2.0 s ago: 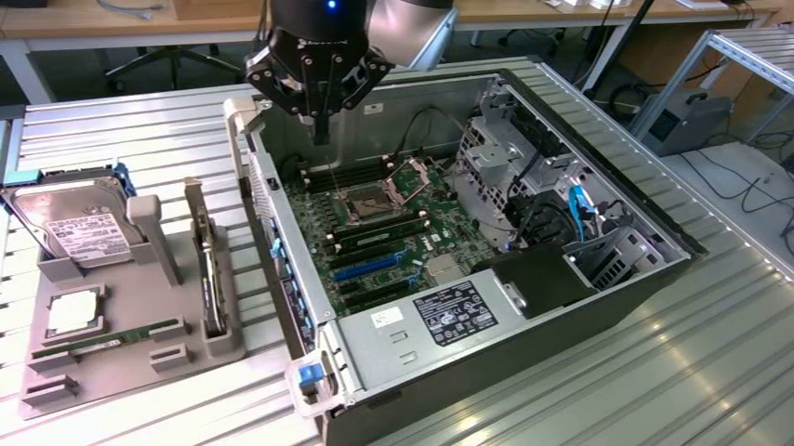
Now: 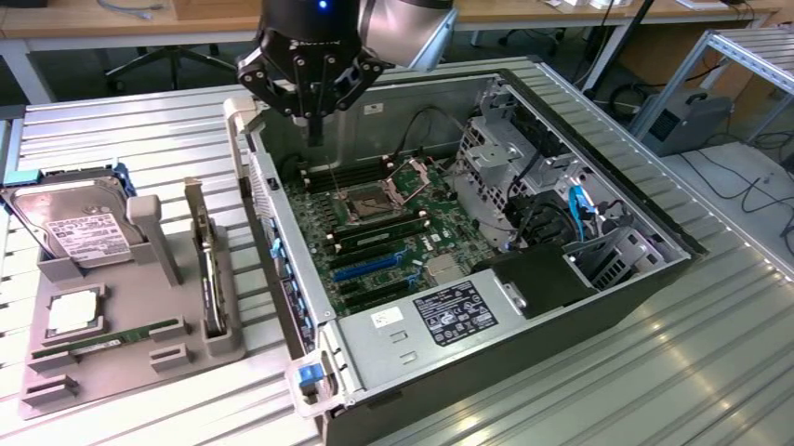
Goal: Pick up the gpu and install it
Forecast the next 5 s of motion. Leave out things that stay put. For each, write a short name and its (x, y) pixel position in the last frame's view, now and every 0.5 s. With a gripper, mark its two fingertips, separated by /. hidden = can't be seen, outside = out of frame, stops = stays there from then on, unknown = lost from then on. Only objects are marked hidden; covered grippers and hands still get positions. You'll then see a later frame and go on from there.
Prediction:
gripper: (315, 140)/(314, 140) (313, 141)/(312, 141) (312, 141)/(312, 141) (311, 141)/(311, 141) (310, 142)/(309, 142) (308, 142)/(308, 142) (306, 143)/(306, 143) (304, 143)/(304, 143) stops

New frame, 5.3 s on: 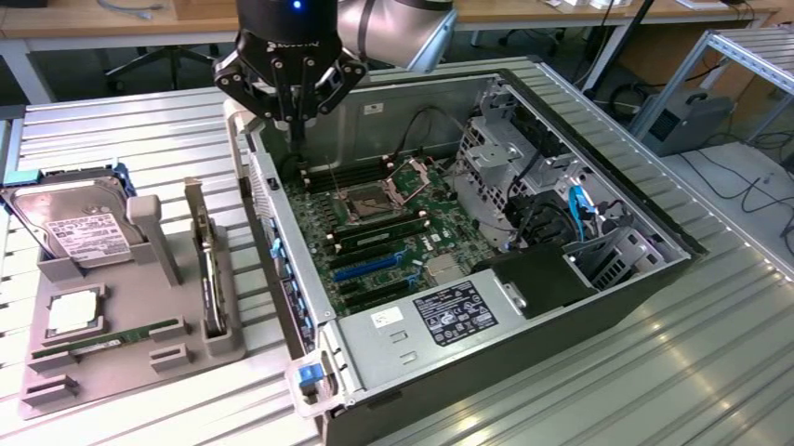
gripper: (297, 145)/(297, 145) (295, 145)/(294, 145) (293, 146)/(292, 146) (291, 146)/(291, 146) (289, 146)/(289, 146) (288, 147)/(287, 147) (287, 147)/(286, 147) stops

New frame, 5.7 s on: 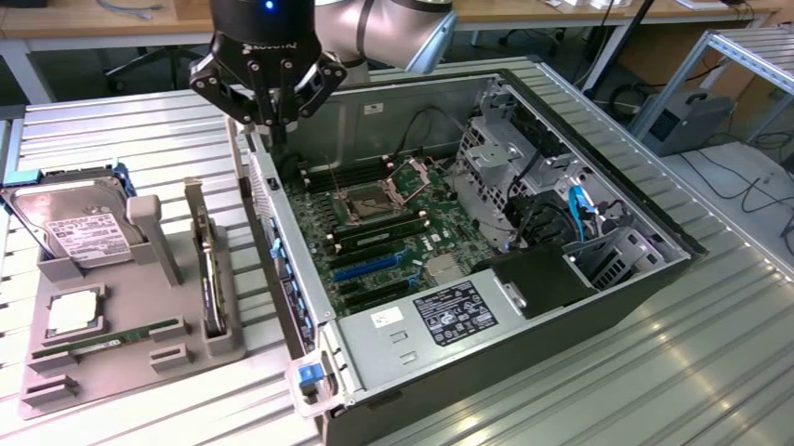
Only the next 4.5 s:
gripper: (280, 149)/(279, 149) (278, 149)/(278, 149) (277, 150)/(276, 150) (275, 150)/(275, 150) (273, 150)/(273, 151) (270, 151)/(270, 151) (268, 152)/(267, 152) (265, 152)/(265, 152) (262, 153)/(261, 153) (259, 153)/(258, 153)

